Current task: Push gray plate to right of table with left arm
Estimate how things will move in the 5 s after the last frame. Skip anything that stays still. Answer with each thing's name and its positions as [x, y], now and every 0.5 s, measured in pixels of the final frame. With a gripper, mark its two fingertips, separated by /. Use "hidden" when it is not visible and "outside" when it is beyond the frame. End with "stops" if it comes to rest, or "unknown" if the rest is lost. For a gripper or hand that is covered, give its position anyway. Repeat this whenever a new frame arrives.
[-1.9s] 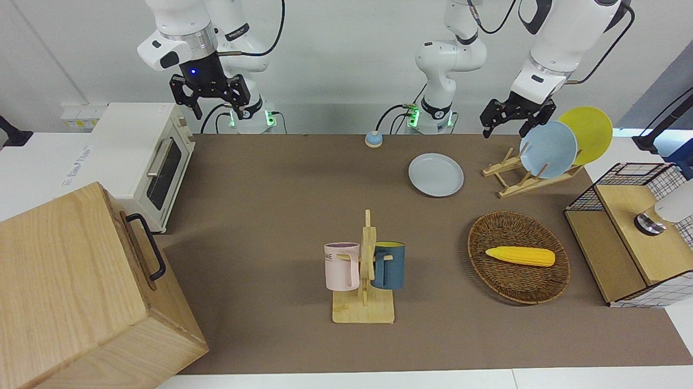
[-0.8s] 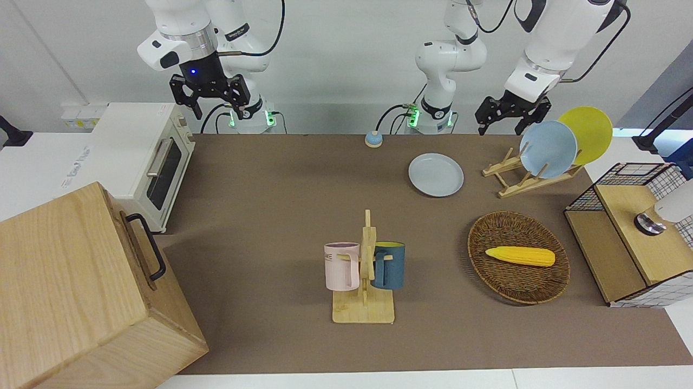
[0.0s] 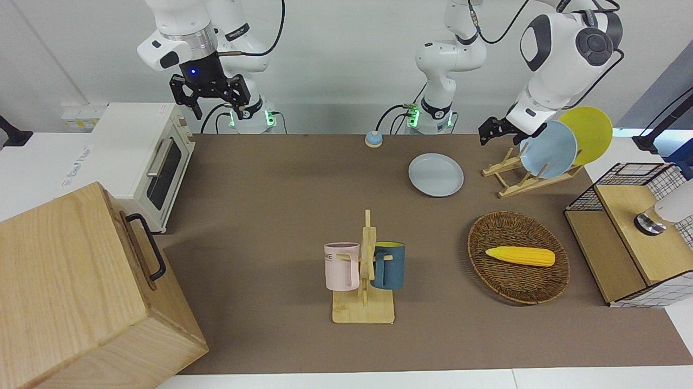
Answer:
robot's left gripper: [483, 142]/[514, 142] [476, 143]/[504, 141] [467, 142]/[493, 139] [461, 152]/[485, 149] [458, 162]/[478, 158] [455, 166]/[473, 163] [452, 168]/[470, 165] [455, 170]/[463, 169] [458, 170]/[459, 170] [455, 170]/[456, 170] [444, 171]/[444, 170]

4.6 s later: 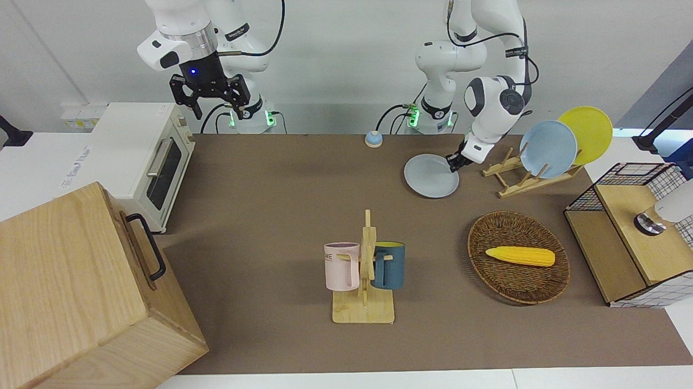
gray plate: [431, 176] [419, 177] [405, 178] [386, 178] [368, 177] [354, 175] [340, 176] [324, 179] [312, 182] [307, 183] [306, 184]
robot's left gripper: [453, 170]/[453, 170] [441, 171]/[441, 171] [427, 170]/[428, 170] [407, 170]/[408, 169] [387, 167]/[387, 167] [372, 165]/[373, 165] [362, 166]/[362, 166] [342, 169]/[343, 169] [330, 170]/[330, 170] [324, 173]/[329, 170] [319, 171]/[337, 162]

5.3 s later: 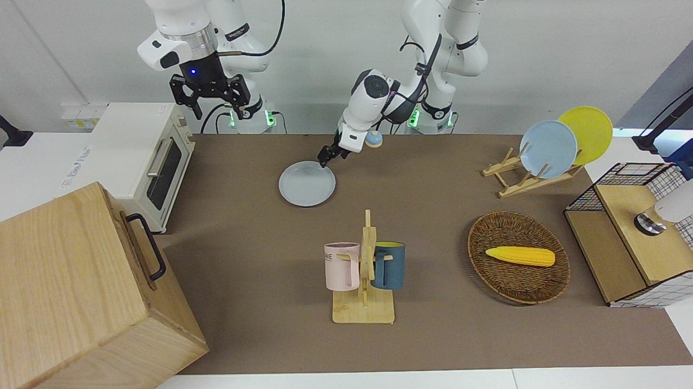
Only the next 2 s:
robot's left gripper: [323, 166]/[342, 158] [351, 168]/[373, 160] [400, 167]/[426, 163] [446, 172]/[474, 168] [466, 162]/[498, 162]

